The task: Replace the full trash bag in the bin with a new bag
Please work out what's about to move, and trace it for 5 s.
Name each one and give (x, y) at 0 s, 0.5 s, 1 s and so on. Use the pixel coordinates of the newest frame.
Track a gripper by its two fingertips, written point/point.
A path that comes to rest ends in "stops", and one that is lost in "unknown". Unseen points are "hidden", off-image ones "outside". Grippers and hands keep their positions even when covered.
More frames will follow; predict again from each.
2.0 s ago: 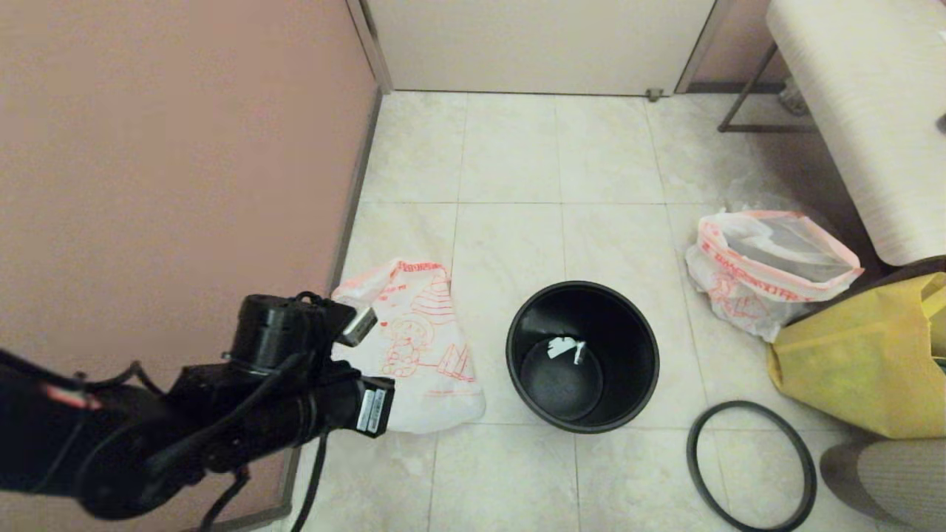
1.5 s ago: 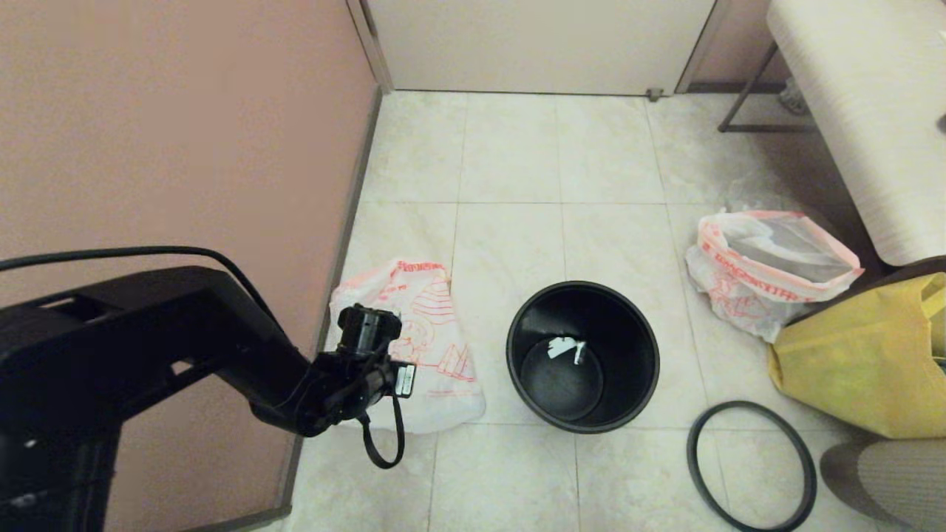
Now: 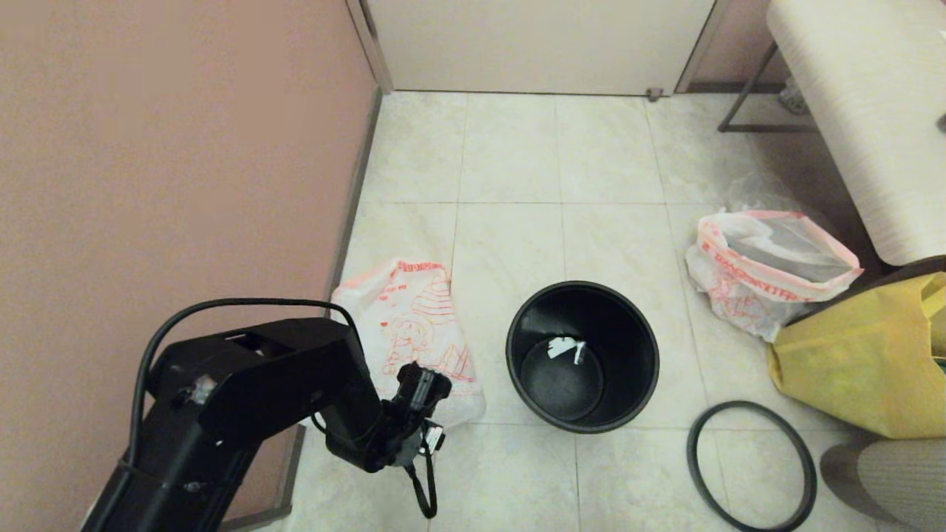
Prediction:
robot's left gripper: (389, 412)/(436, 434) (388, 390)/(432, 412) (384, 402)/(426, 428) (377, 401)/(416, 427) (378, 402)/(416, 429) (382, 408)/(410, 427) (396, 418)/(396, 419) (408, 407)/(409, 407) (410, 393)/(411, 393) (400, 397)/(424, 404) (387, 399)/(424, 411)

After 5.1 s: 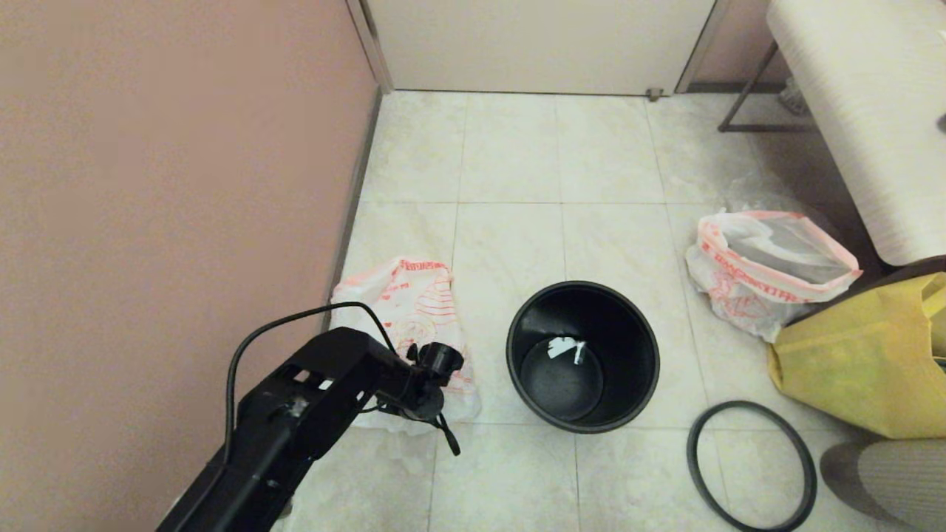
white plastic bag with red print: (399, 352) (396, 354) (393, 361) (397, 367) (405, 375) (415, 380) (418, 381) (412, 378) (401, 383) (391, 387) (382, 396)
robot's left gripper: (385, 399)/(423, 410) (379, 410)/(415, 423) (397, 435)/(398, 435) (404, 441)/(405, 441) (427, 441)/(428, 441) (441, 437)/(441, 437) (447, 433)/(448, 433) (439, 427)/(440, 427) (416, 440)/(417, 440) (404, 429)/(406, 429) (386, 424)/(388, 423)

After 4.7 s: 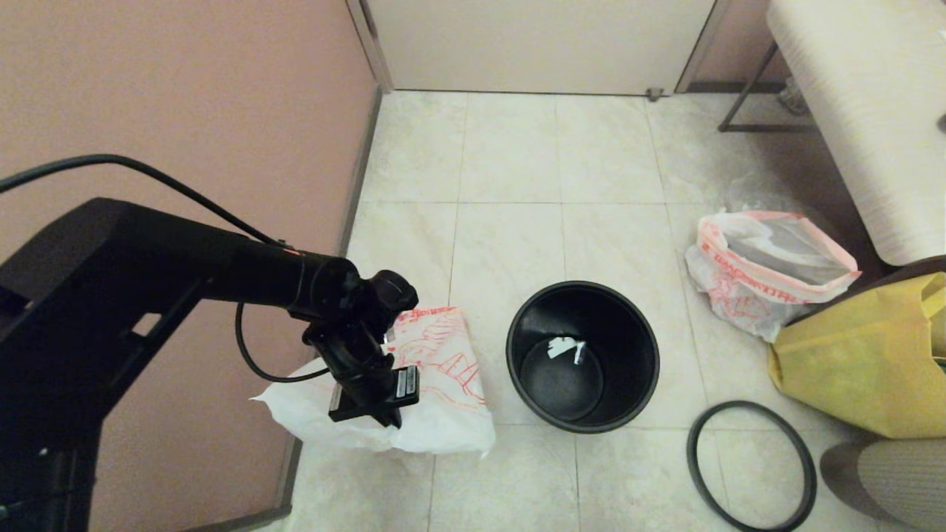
white plastic bag with red print: (386, 389) (379, 403) (371, 417) (409, 438) (464, 460) (491, 468) stops
robot's left gripper: (396, 425)/(397, 425) (376, 425)/(377, 425) (367, 419)/(368, 419) (368, 369)/(369, 368) (360, 471)/(385, 474) (316, 528)/outside (360, 515)/outside outside outside (403, 517)/outside (430, 499)/outside

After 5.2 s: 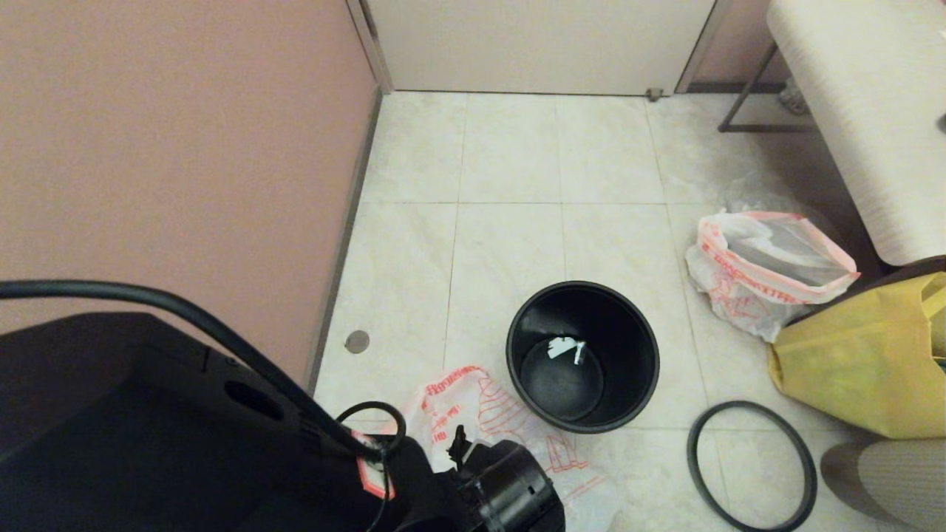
robot's left gripper: (424, 530)/outside outside outside (398, 528)/outside (396, 527)/outside (380, 511)/outside (374, 492)/outside (407, 481)/outside (444, 516)/outside (450, 492)/outside (471, 495)/outside

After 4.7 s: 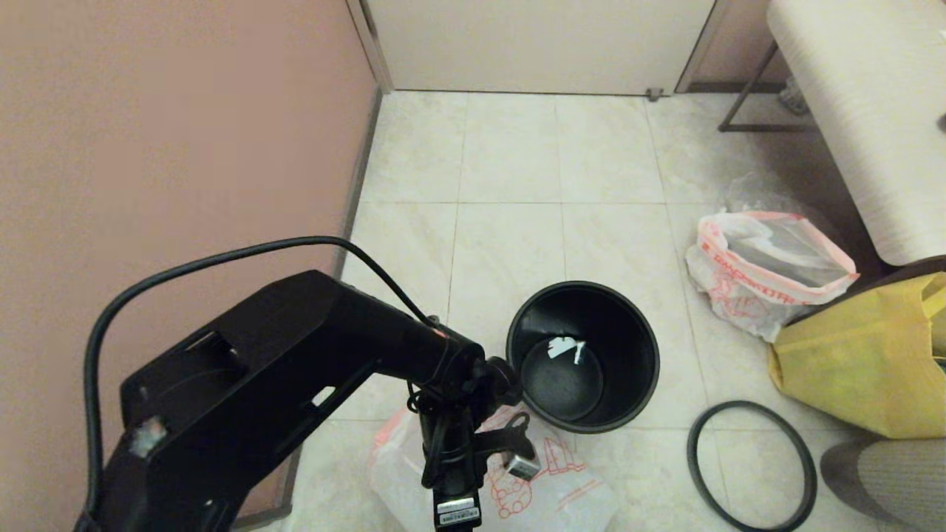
robot's left gripper: (460, 490)/outside (461, 497)/outside (450, 501)/outside (449, 489)/outside (454, 478)/(479, 531) (414, 495)/outside (386, 487)/(450, 512) (412, 435)/(467, 438) (390, 415)/(442, 408) (371, 429)/(424, 425) (369, 442)/(421, 444)

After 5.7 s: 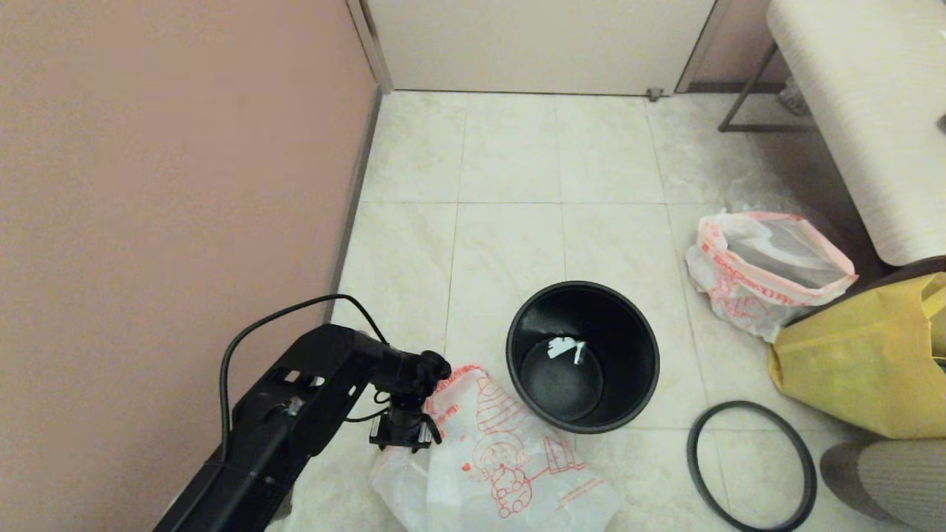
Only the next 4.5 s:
white plastic bag with red print: (492, 468) (489, 466) (467, 452) (435, 432) (405, 407) (414, 387) (444, 364) (481, 344) (491, 303) (506, 276)
robot's left gripper: (388, 446)/(415, 450) (403, 450)/(404, 450) (414, 429)/(415, 429) (377, 407)/(378, 407) (339, 424)/(341, 424) (334, 334)/(336, 334) (389, 290)/(391, 290) (470, 173)/(472, 171) (451, 119)/(452, 117) (404, 3)/outside

